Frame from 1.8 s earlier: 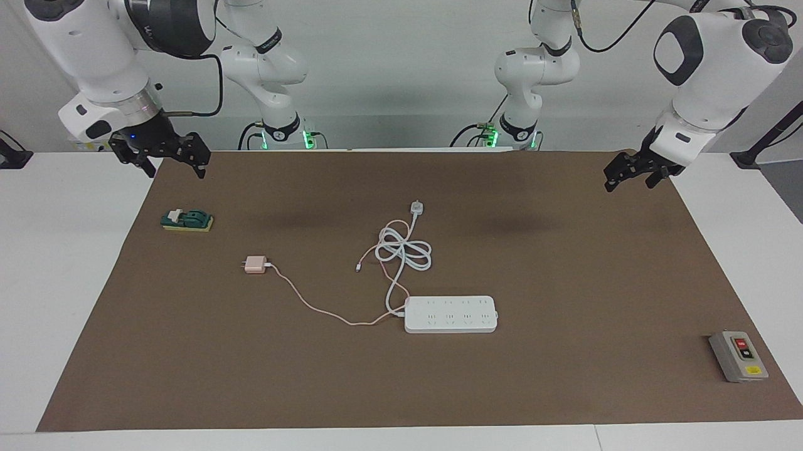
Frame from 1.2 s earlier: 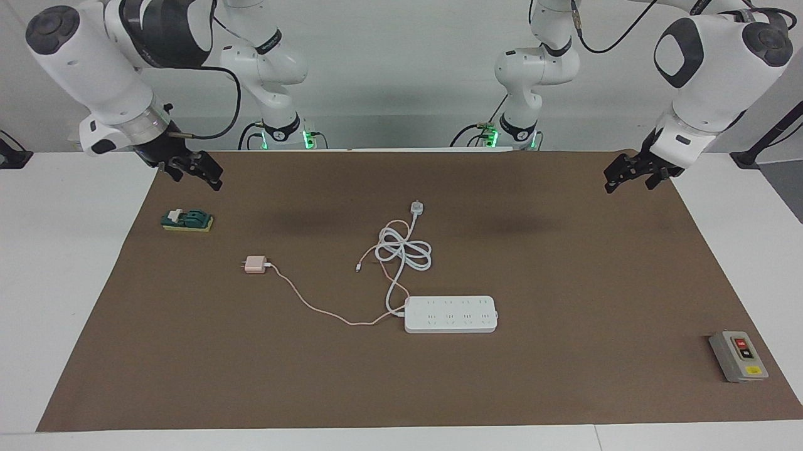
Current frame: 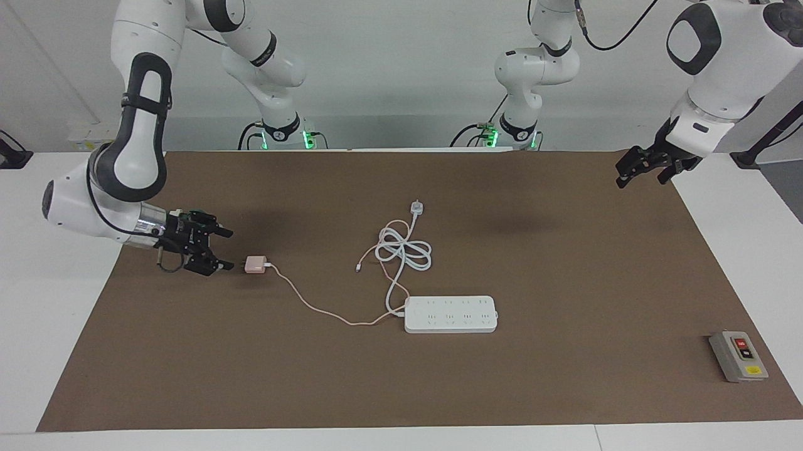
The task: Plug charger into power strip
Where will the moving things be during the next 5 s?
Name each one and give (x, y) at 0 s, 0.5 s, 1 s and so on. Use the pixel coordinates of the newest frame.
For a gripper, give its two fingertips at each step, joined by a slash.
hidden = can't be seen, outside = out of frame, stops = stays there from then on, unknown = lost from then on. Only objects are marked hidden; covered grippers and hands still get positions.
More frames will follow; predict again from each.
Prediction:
pink charger: (255, 264) (255, 264) (255, 264) (255, 264) (258, 262) (278, 262) (324, 250) (385, 233) (439, 223) (459, 223) (466, 225)
robot's left gripper: (621, 184)/(659, 179) (604, 174)/(637, 174) (566, 171)/(583, 185) (558, 198)/(556, 222) (539, 234)/(531, 264) (510, 234)/(502, 261) (483, 202)/(478, 230) (482, 195)/(477, 223) (493, 204)/(489, 231) (489, 211)/(484, 238) (483, 214)/(478, 239)
robot's right gripper: (232, 237)/(233, 267) (246, 248)/(245, 279) (252, 250)/(252, 279) (256, 253)/(256, 275) (259, 258)/(259, 272) (278, 258)/(279, 274) (328, 244)/(330, 260) (382, 229)/(386, 245) (433, 220)/(438, 235) (457, 220)/(461, 235) (460, 222)/(464, 237)

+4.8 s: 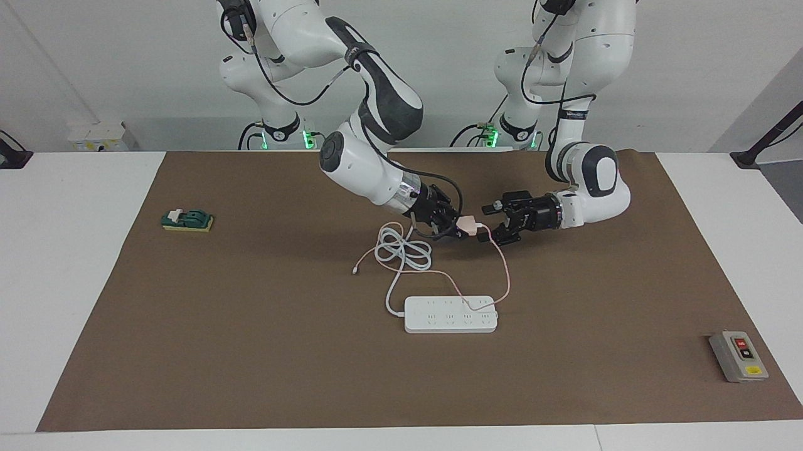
pink charger: (467, 225) (465, 225) (465, 225) (465, 225) (466, 225) (467, 225) (467, 225) (478, 229) (495, 235) (514, 239) (551, 220)
robot's left gripper: (486, 213)/(481, 238) (482, 215)/(476, 237) (482, 216)/(475, 235) (477, 216)/(471, 238) (474, 221)/(469, 243) (472, 222)/(468, 243) (467, 227)/(465, 236) (467, 227)/(466, 236) (473, 231)/(472, 239) (515, 242)/(516, 250) (550, 225)/(554, 230)
robot's right gripper: (461, 221)/(465, 236) (461, 222)/(464, 237) (461, 222)/(464, 237) (461, 222)/(464, 237) (461, 222)/(464, 237) (461, 221)/(465, 237) (461, 221)/(465, 237) (460, 219)/(465, 240) (455, 215)/(460, 246) (414, 231)/(413, 268) (360, 245)/(354, 282)

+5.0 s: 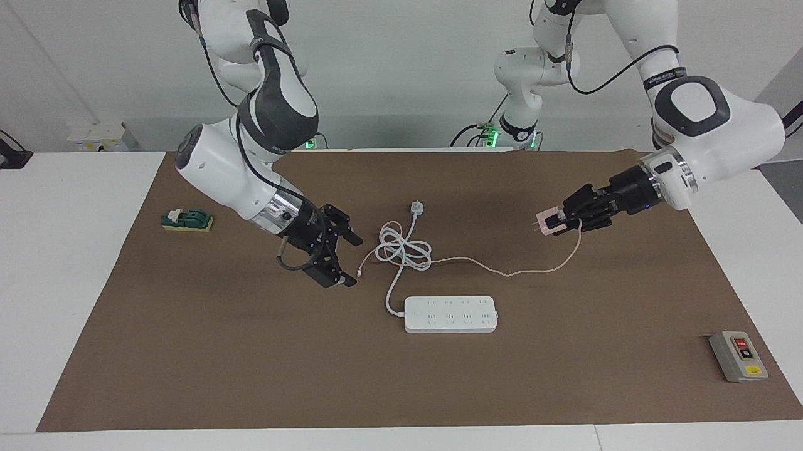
pink charger: (551, 220) (583, 199) (588, 190) (580, 187) (572, 188) (573, 196) (555, 221) (523, 254) (490, 273) (485, 288) (488, 297)
robot's left gripper: (550, 225)/(554, 230) (584, 205)/(591, 203) (595, 195)/(603, 192) (582, 196)/(589, 191) (577, 196)/(582, 189) (580, 197)/(585, 189) (567, 232)/(567, 222) (536, 262)/(533, 251) (499, 280)/(497, 270) (494, 294)/(493, 283) (496, 305)/(495, 294)
robot's right gripper: (360, 245)/(354, 282) (306, 244)/(309, 276) (269, 242)/(293, 260) (220, 232)/(261, 234) (187, 179)/(235, 173) (183, 150)/(230, 145) (180, 166)/(226, 162) stops

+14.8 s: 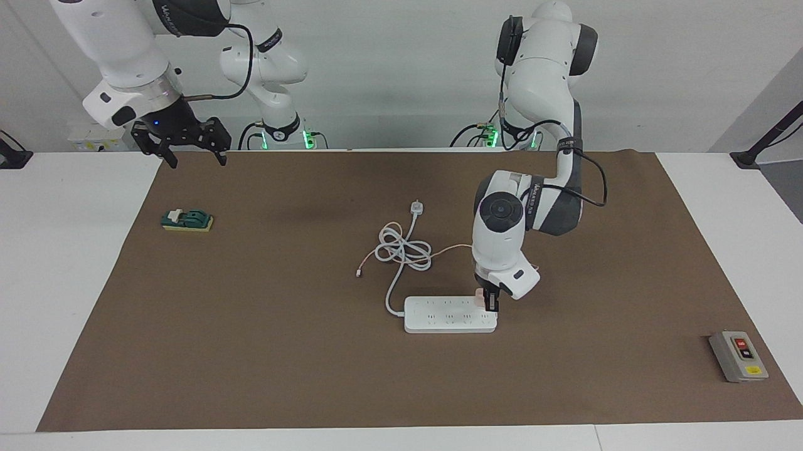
robot's left gripper: (490, 305)/(490, 294) (491, 305)/(490, 295) (492, 306)/(491, 295) (490, 318)/(488, 292) (509, 298)/(505, 263) (556, 268)/(558, 234) (634, 232)/(653, 207) (661, 212)/(694, 197) (646, 170)/(681, 160) (627, 167)/(662, 159) (605, 181)/(637, 173)

